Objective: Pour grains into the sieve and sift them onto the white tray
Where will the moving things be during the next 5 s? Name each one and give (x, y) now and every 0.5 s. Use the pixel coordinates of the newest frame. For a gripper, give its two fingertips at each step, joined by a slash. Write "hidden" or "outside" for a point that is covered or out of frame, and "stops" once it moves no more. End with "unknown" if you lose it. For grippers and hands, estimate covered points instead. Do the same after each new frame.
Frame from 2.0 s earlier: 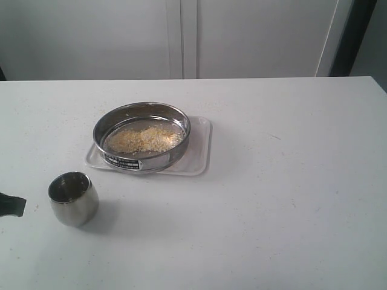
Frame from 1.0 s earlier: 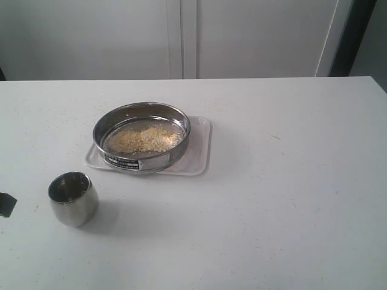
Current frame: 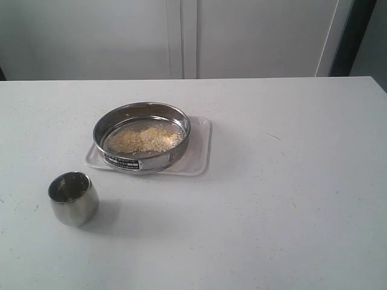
robot's right gripper: outside outside outside outside outside outside outside outside outside (365, 76)/(365, 76) (265, 90)/(266, 90)

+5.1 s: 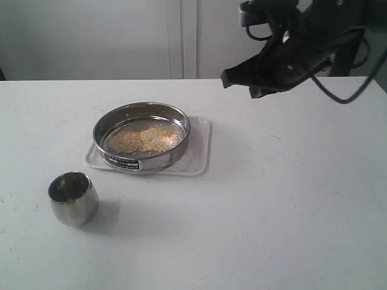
round metal sieve: (142, 138) (142, 138) (142, 138) (142, 138) (142, 142) (145, 136) (150, 120) (153, 117) (155, 118) (158, 120) (164, 121)
robot's right gripper: (250, 94)/(250, 94) (206, 107)/(206, 107) (182, 111)/(183, 111) (178, 133)/(193, 133) (178, 140)/(193, 141) (186, 141)/(189, 141) (205, 111)/(207, 112) (206, 117)/(208, 117) (217, 128)/(219, 129) (189, 124)/(191, 124) (203, 129)/(205, 129)

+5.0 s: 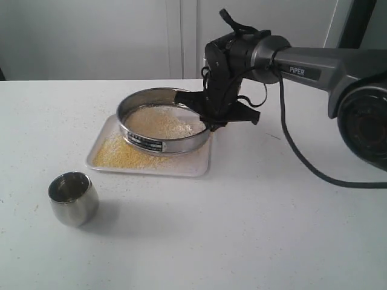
round metal sieve: (164, 121) (158, 118) (157, 118) (156, 118) (152, 119) (138, 124) (131, 128) (150, 123) (156, 120) (157, 125) (168, 124)
robot's right gripper: (203, 129)/(205, 129) (205, 119)/(208, 120) (204, 124)/(207, 124) (186, 125)/(188, 126) (182, 122)/(184, 122) (186, 126)/(189, 126) (198, 130)/(201, 131) (202, 127)/(205, 128) (192, 121)/(194, 122) (181, 120)/(184, 121) (178, 122)/(180, 123)

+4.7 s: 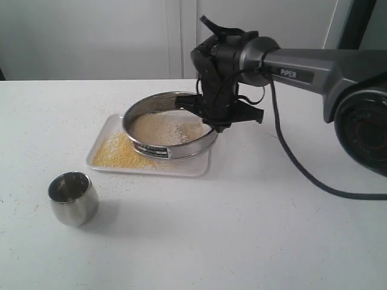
round metal sieve: (171, 126) (164, 122) (143, 123) (131, 124) (127, 126) (143, 127) (141, 117) (161, 116) (146, 124) (147, 129) (165, 127)
robot's right gripper: (214, 129)/(217, 129) (200, 127)/(203, 128) (178, 127)/(181, 128) (200, 127)/(203, 127) (179, 123)/(182, 123) (182, 129)/(185, 130) (191, 122)/(194, 122) (210, 123)/(213, 124) (178, 127)/(181, 128) (203, 134)/(206, 135) (207, 127)/(210, 128)

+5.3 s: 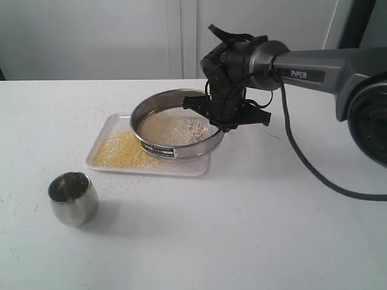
round metal sieve: (177, 125) (163, 115) (147, 110) (140, 110) (143, 118) (147, 129) (159, 130) (176, 119) (215, 111) (267, 119) (288, 128)
robot's right gripper: (216, 128)/(219, 128) (188, 121)/(190, 122) (207, 124)/(210, 125) (189, 120)/(191, 121) (192, 125)/(195, 126) (191, 137)/(194, 137) (200, 131)/(203, 131) (226, 117)/(229, 117) (270, 112)/(273, 113) (321, 126)/(324, 127) (339, 135)/(342, 136)

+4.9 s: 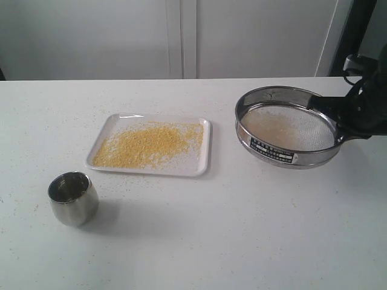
round metal sieve: (288, 127) (286, 131) (281, 142) (280, 145) stops
robot's right gripper: (338, 136)/(341, 137) (331, 141)/(334, 141) (326, 150)/(329, 150) (324, 153)/(327, 154) (316, 152)/(332, 158) (312, 151)/(335, 160) (316, 136)/(340, 145) (323, 127)/(352, 137) (339, 146)/(343, 147) (338, 150)/(339, 150) (363, 131)/(363, 131)

